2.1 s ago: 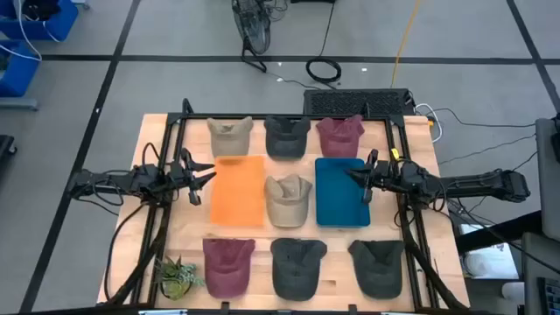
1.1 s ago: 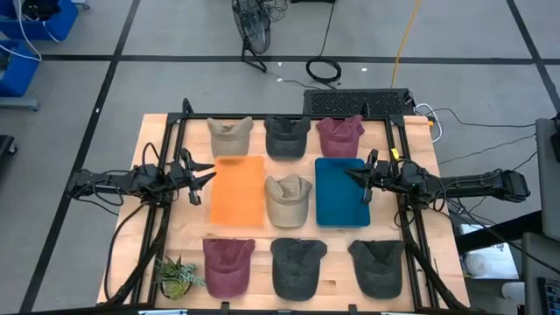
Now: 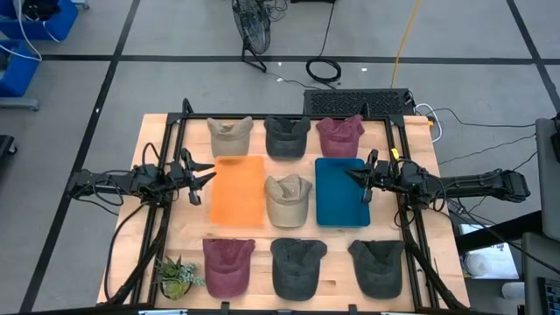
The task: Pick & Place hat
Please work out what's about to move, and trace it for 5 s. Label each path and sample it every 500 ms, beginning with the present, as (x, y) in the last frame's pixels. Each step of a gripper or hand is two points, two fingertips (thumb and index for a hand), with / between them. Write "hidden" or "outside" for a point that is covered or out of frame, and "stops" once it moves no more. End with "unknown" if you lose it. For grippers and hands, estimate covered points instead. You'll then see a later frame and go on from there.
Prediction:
robot's left gripper: (216, 166)/(218, 172) (216, 166)/(218, 173) (216, 166)/(218, 173) (216, 166)/(217, 173) (215, 166)/(216, 172) (217, 170)/(217, 176) (235, 173)/(235, 180) (259, 186)/(259, 193) (268, 157)/(268, 164) (284, 131)/(285, 139) (282, 122)/(286, 134)

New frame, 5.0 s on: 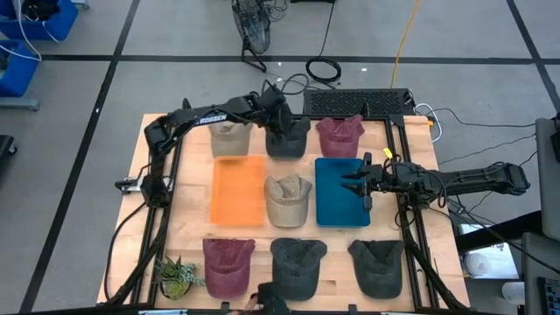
dark gray cap: (287, 137) (287, 137) (287, 137) (287, 137) (288, 136) (288, 136) (288, 136) (286, 132) (284, 128) (260, 156) (242, 182)
human hand: (261, 307)/(255, 297) (245, 309)/(238, 299) (243, 311)/(235, 299) (248, 310)/(244, 297) (252, 308)/(254, 296) (250, 309)/(252, 297) (245, 310)/(242, 299) (248, 311)/(248, 301) (250, 312)/(254, 304) outside outside
robot's left gripper: (283, 122)/(286, 134) (278, 124)/(281, 135) (278, 127)/(280, 138) (281, 129)/(282, 133) (284, 129)/(284, 129) (285, 127)/(285, 137) (282, 129)/(284, 138) (283, 134)/(283, 134) (279, 130)/(279, 130) (251, 160)/(251, 160) (235, 181)/(235, 181)

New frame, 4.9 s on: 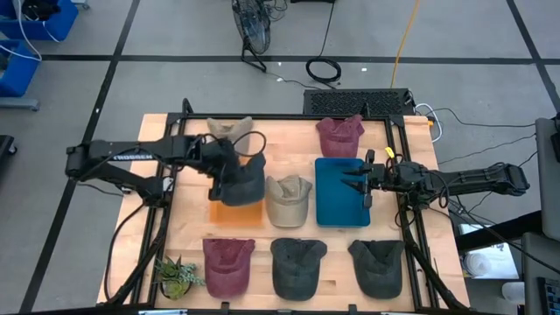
dark gray cap: (242, 180) (242, 187) (243, 192) (239, 192) stops
robot's left gripper: (235, 179)/(235, 179) (235, 190)/(235, 190) (235, 190)/(235, 191) (232, 190)/(232, 191) (230, 191)/(230, 191) (230, 190)/(230, 191) (230, 185)/(229, 197) (244, 166)/(246, 177) (265, 176)/(266, 183) (260, 171)/(261, 176) (255, 172)/(257, 177)

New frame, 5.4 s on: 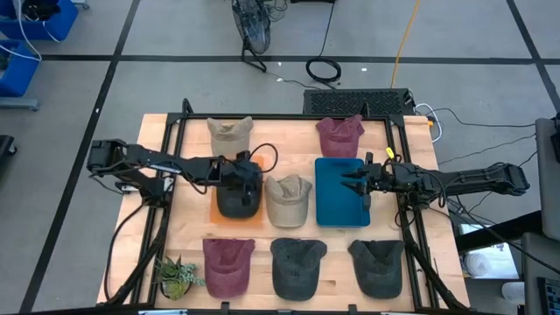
robot's left gripper: (264, 175)/(264, 180) (245, 165)/(246, 170) (243, 205)/(243, 210) (238, 237)/(237, 243) (226, 239)/(226, 252) (226, 244)/(226, 256) (218, 254)/(217, 265) (225, 254)/(225, 271) (222, 262)/(222, 273) (223, 263)/(223, 268) (224, 265)/(224, 266)

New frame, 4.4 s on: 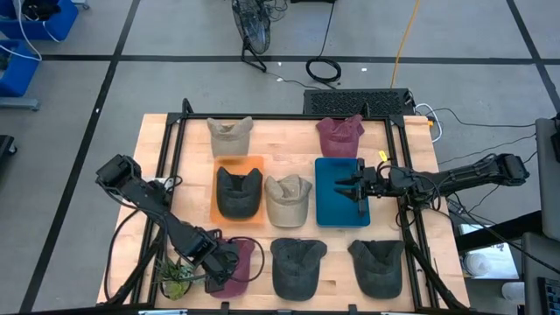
maroon cap: (227, 267) (228, 266) (241, 253) (263, 230) (276, 198) (287, 164) (293, 136) (285, 138) stops
robot's left gripper: (223, 262)/(223, 270) (224, 264)/(224, 265) (229, 263)/(229, 264) (257, 231)/(257, 231) (266, 196)/(266, 196) (280, 157)/(280, 157) (289, 132)/(289, 133) (285, 133)/(285, 134) (282, 127)/(282, 134) (283, 143)/(284, 147) (271, 176)/(271, 178)
robot's right gripper: (333, 187)/(333, 181) (333, 188)/(333, 182) (333, 188)/(333, 182) (338, 185)/(338, 179) (340, 188)/(340, 181) (340, 188)/(340, 182) (339, 190)/(339, 184) (339, 176)/(341, 170) (339, 172)/(341, 167) (335, 185)/(336, 179) (319, 189)/(320, 182)

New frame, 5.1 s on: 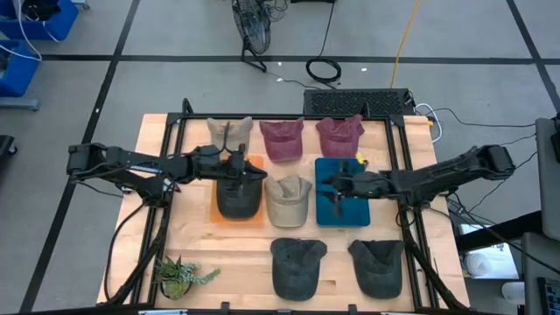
beige cap: (288, 200) (288, 200) (288, 200) (288, 200) (288, 200) (288, 202) (289, 203) (289, 203) (288, 202) (293, 190) (315, 183)
robot's left gripper: (269, 174)/(269, 175) (262, 186)/(262, 186) (261, 196)/(261, 197) stops
robot's right gripper: (313, 189)/(314, 182) (291, 194)/(291, 186) (283, 198)/(284, 190) (283, 192)/(284, 184) (284, 200)/(284, 192) (284, 199)/(285, 191) (284, 198)/(285, 191) (286, 205)/(286, 198) (286, 205)/(286, 200) (287, 194)/(287, 193) (325, 181)/(325, 181)

